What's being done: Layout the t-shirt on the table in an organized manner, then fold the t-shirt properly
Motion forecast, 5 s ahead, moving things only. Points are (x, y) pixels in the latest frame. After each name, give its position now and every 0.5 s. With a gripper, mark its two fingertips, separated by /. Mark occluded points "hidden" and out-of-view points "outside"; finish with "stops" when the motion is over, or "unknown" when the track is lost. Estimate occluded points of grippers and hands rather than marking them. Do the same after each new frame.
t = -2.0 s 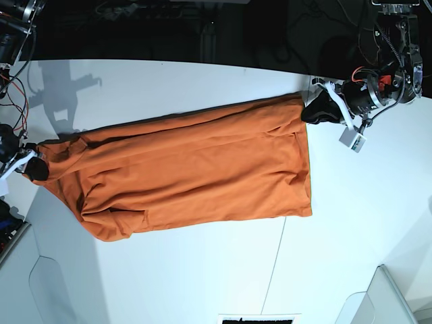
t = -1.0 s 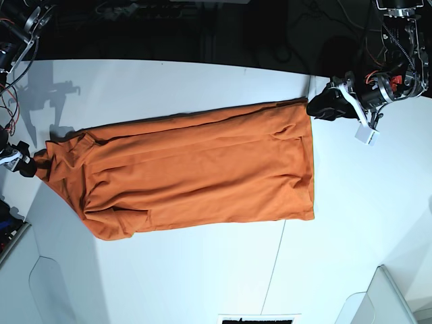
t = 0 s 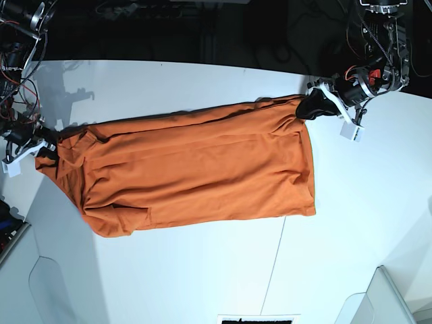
orange t-shirt: (187, 168) (181, 142) (180, 133) (180, 133) (180, 133) (183, 132) (187, 134) stops
robot's left gripper: (294, 111)/(293, 110) (302, 87)/(302, 86) (307, 88)/(300, 83) (343, 141)/(334, 135) (289, 174)/(280, 168) (307, 167)/(298, 163) (315, 167)/(306, 164) (314, 166)/(306, 163) (318, 163)/(310, 160) (323, 158)/(315, 156) (326, 178)/(313, 172)
robot's right gripper: (57, 161)/(57, 161) (46, 119)/(45, 118) (40, 127)/(30, 123) (8, 175)/outside (76, 203)/(76, 203) (87, 188)/(87, 188) (51, 195)/(51, 195) (91, 209)/(91, 209) (92, 194)/(92, 194) (46, 196)/(46, 196) (42, 218)/(30, 213)

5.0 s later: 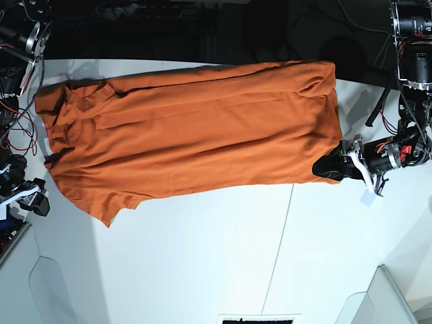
orange t-shirt: (188, 136) (188, 136) (189, 136) (193, 138) (196, 138) (197, 127) (199, 116) (199, 111) (193, 118) (184, 128) (175, 139)
robot's left gripper: (325, 176)/(312, 170) (350, 184)/(334, 178) (334, 180)/(318, 176) (336, 179)/(335, 178) (339, 185)/(338, 185) (350, 141)/(349, 141) (339, 120)/(339, 120) (341, 120)/(336, 118) (327, 115)/(324, 113) (278, 139)/(275, 137) (295, 169)/(285, 163)
robot's right gripper: (41, 219)/(30, 213) (48, 206)/(37, 199) (81, 208)/(69, 203) (81, 221)/(80, 221) (83, 226)/(82, 226) (75, 173)/(73, 173) (80, 159)/(69, 160) (106, 166)/(98, 167) (108, 157)/(108, 157) (92, 165)/(92, 165) (89, 165)/(89, 165)

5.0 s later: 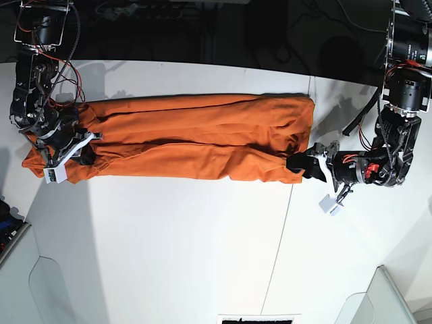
robot's left gripper: (295, 169)/(285, 163) (300, 138)/(291, 125) (326, 121)/(315, 112) (319, 109)/(302, 103) (302, 116)/(286, 116) (306, 138)/(287, 140) (308, 144)/(290, 148) (322, 145)/(304, 146) (323, 181)/(300, 176) (320, 158)/(296, 152) (340, 183)/(318, 183)
robot's right gripper: (89, 165)/(89, 165) (89, 165)/(88, 165) (89, 165)/(89, 165) (89, 165)/(89, 165) (90, 163)/(90, 163) (90, 162)/(90, 162) (101, 167)/(101, 167) (99, 174)/(98, 174) (99, 171)/(98, 171) stops

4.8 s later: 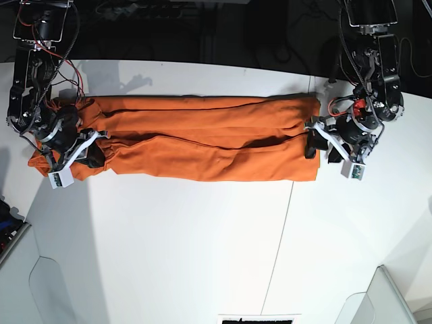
orange t-shirt: (181, 138) (181, 138) (181, 138) (180, 140) (178, 142) (171, 143) (155, 141) (152, 140) (147, 140) (150, 140) (151, 140)
robot's left gripper: (327, 168)/(303, 163) (330, 149)/(311, 150) (317, 143)/(296, 145) (305, 151)/(287, 154) (314, 163)/(312, 163) (247, 178)/(245, 177) (187, 153)/(185, 151) (155, 156)/(138, 142) (143, 157)/(126, 143) (149, 143)/(129, 121) (160, 155)/(138, 132)
robot's right gripper: (99, 171)/(99, 171) (99, 170)/(99, 170) (100, 168)/(99, 168) (101, 165)/(101, 165) (102, 164)/(101, 164) (102, 164)/(102, 164) (102, 165)/(102, 165) (53, 183)/(40, 178) (65, 146)/(47, 140) (88, 148)/(70, 143) (88, 149)/(70, 144)

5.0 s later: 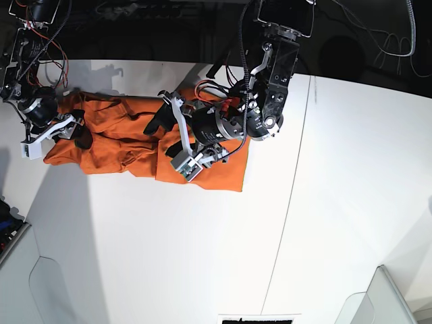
orange t-shirt: (151, 140) (152, 139) (153, 143) (190, 143) (199, 143) (201, 142) (204, 140) (208, 139) (207, 143) (206, 148) (205, 154)
robot's left gripper: (160, 155)/(138, 132) (184, 172)/(159, 153) (259, 154)/(236, 147) (234, 149)/(211, 139) (233, 149)/(211, 140) (238, 150)/(215, 140) (288, 153)/(265, 147) (338, 154)/(321, 153) (234, 145)/(225, 134) (213, 114)/(205, 104) (232, 169)/(224, 160)
robot's right gripper: (88, 149)/(70, 144) (77, 146)/(75, 145) (81, 180)/(79, 179) (186, 175)/(183, 176) (238, 158)/(219, 169) (244, 177)/(224, 189) (284, 170)/(264, 183) (309, 154)/(292, 170) (182, 223)/(182, 223) (189, 194)/(189, 194) (186, 151)/(186, 151)

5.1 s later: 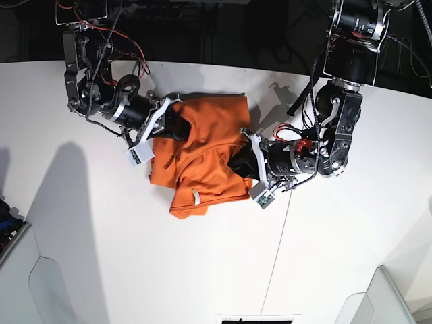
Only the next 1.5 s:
robot's left gripper: (233, 174)/(225, 165) (251, 166)/(243, 156) (283, 44)/(275, 35) outside
robot's right gripper: (187, 145)/(187, 145) (160, 153)/(160, 153) (144, 57)/(144, 57) outside

